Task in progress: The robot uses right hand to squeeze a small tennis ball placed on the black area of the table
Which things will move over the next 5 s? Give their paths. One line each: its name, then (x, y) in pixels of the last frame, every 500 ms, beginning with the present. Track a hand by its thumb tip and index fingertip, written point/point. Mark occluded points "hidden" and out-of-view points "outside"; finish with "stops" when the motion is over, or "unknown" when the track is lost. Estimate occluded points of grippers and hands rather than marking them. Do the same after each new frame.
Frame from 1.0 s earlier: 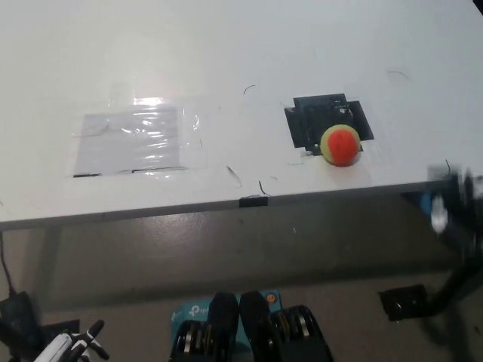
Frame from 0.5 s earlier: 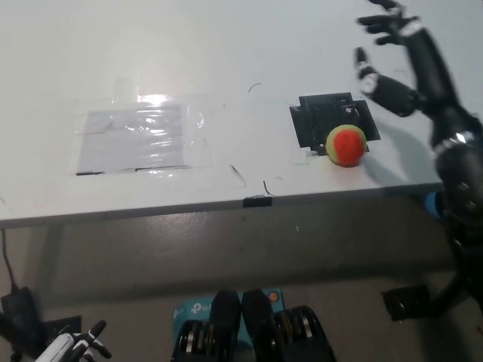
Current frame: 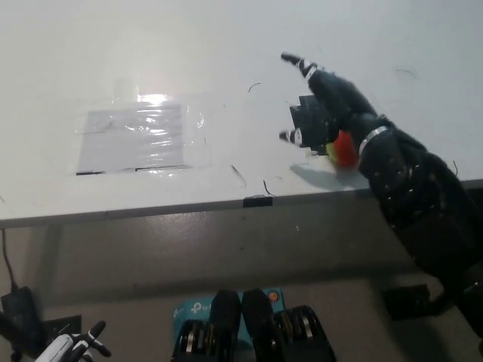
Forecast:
orange and yellow tennis ball: (346, 146) (343, 146) (343, 146) (341, 146) (348, 145) (351, 150) (353, 164) (361, 169) (381, 164) (406, 163) (432, 164)
left robot hand: (103, 324)/(109, 355) (103, 323)/(109, 356) (104, 321)/(109, 351) (105, 321)/(111, 348) (103, 321)/(108, 353) (101, 320)/(107, 351) (101, 325)/(106, 357) (101, 330)/(107, 357) stops
right robot hand: (281, 136)/(283, 56) (313, 172)/(318, 98) (313, 167)/(317, 108) (310, 157)/(306, 110) (327, 159)/(326, 116) (330, 159)/(334, 126) (329, 165)/(336, 145) (339, 161)/(354, 148) (371, 148)/(380, 138) (411, 141)/(408, 127) (452, 141)/(448, 122)

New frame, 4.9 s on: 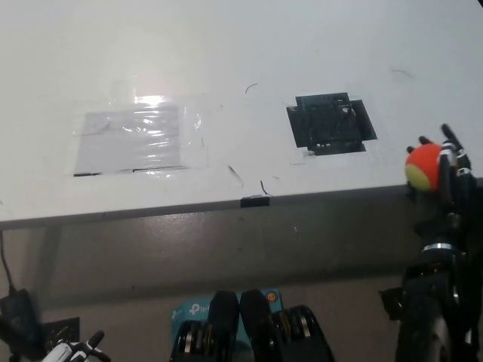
orange and yellow tennis ball: (429, 167) (444, 153) (423, 156) (379, 135) (336, 153) (322, 143) (325, 121) (328, 109) stops
right robot hand: (447, 145)/(445, 126) (472, 126)/(461, 107) (448, 129)/(434, 115) (380, 112)/(379, 103) (318, 137)/(334, 121) (296, 139)/(304, 102) (307, 137)/(307, 83) (304, 133)/(303, 76) (320, 130)/(320, 69) (408, 176)/(413, 139) (442, 245)/(473, 219)

